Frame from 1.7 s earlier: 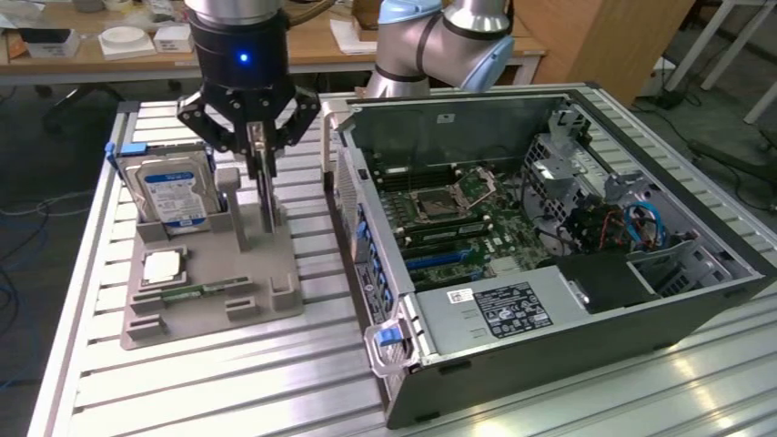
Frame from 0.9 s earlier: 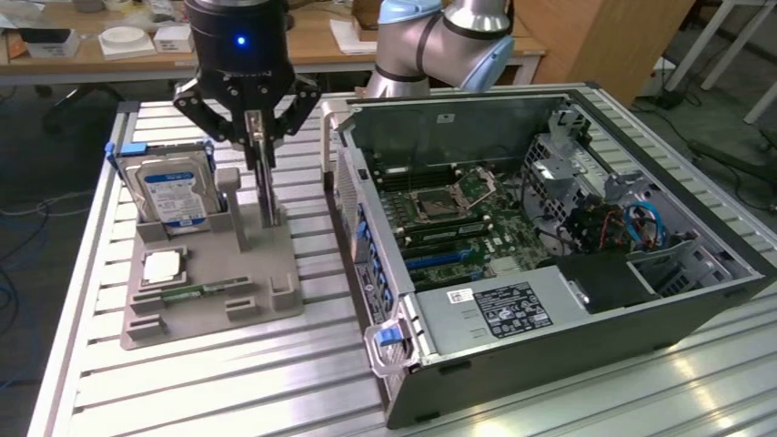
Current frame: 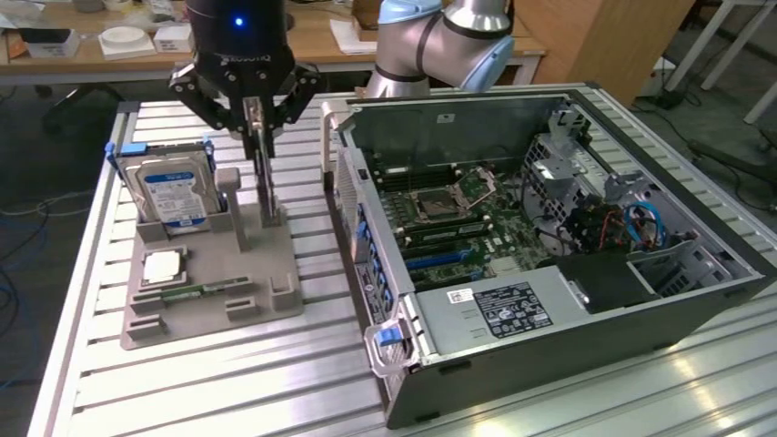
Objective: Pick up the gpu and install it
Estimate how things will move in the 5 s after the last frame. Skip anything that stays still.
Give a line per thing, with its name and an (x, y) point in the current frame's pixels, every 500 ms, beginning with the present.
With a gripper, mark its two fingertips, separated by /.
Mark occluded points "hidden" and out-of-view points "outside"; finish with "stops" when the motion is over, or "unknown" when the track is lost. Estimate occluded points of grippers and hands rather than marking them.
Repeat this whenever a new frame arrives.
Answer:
graphics card with metal bracket: (261, 160) (265, 156) (269, 152) (273, 149) (278, 147) (282, 144) (288, 142) (299, 141) (310, 140) (314, 137) (317, 130)
gripper: (268, 155)/(252, 157) (272, 151)/(256, 153) (277, 147)/(261, 148) (281, 142)/(265, 144) (285, 140)/(269, 141) (288, 139)/(272, 140) (291, 138)/(275, 140) (300, 137)/(284, 139) (311, 136)/(296, 138) (317, 135)/(302, 136) (319, 127)/(303, 128)

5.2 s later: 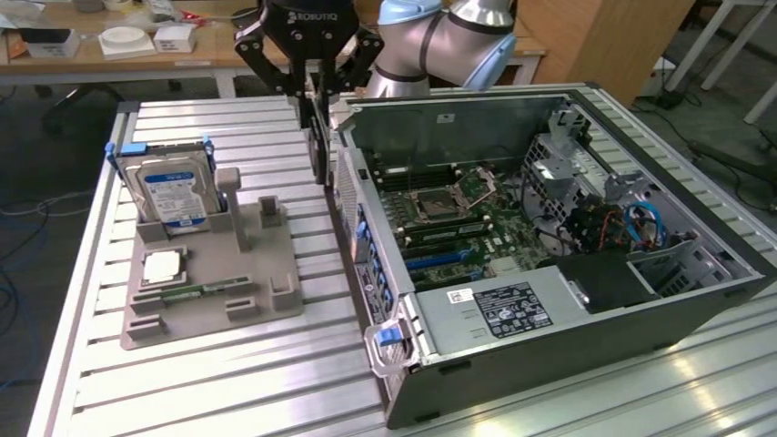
graphics card with metal bracket: (318, 127) (335, 124) (357, 123) (380, 121) (398, 117) (415, 116) (432, 115) (449, 115) (464, 114) (478, 113) (482, 113)
gripper: (320, 124)/(305, 125) (336, 121)/(320, 122) (356, 119)/(341, 120) (377, 118)/(362, 119) (396, 116)/(382, 117) (415, 115)/(402, 116) (434, 113)/(421, 114) (452, 112)/(439, 113) (470, 111)/(457, 112) (484, 110)/(471, 111) (488, 109)/(476, 110)

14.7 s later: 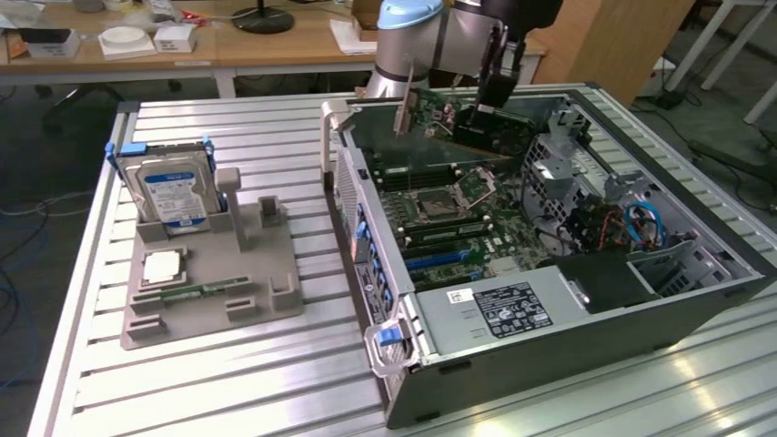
graphics card with metal bracket: (464, 124) (464, 125) (464, 125) (464, 126) (465, 128) (466, 129) (467, 131) (468, 132) (470, 135) (472, 138) (472, 146)
gripper: (479, 117)/(478, 125) (478, 118)/(479, 126) (478, 119)/(479, 126) (477, 119)/(480, 127) (478, 120)/(481, 128) (478, 120)/(482, 129) (478, 121)/(483, 129) (481, 121)/(487, 129) (483, 123)/(489, 131) (484, 126)/(490, 134) (485, 133)/(491, 141)

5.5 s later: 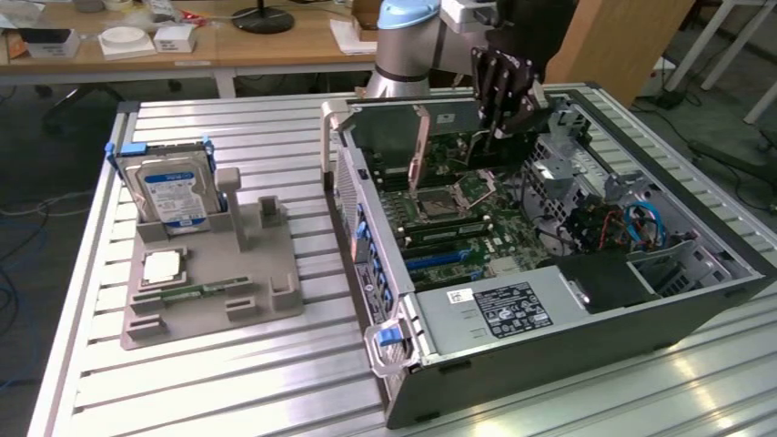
graphics card with metal bracket: (472, 153) (473, 158) (474, 164) (474, 169) (474, 174) (472, 179) (471, 184) (469, 189) (467, 194) (464, 199) (461, 204)
gripper: (485, 139)/(492, 147) (486, 145)/(492, 154) (488, 150)/(494, 159) (490, 157)/(496, 165) (490, 162)/(496, 171) (489, 166)/(494, 175) (487, 170)/(493, 179) (486, 177)/(492, 186) (484, 181)/(490, 190) (481, 186)/(486, 195) (475, 192)/(481, 201)

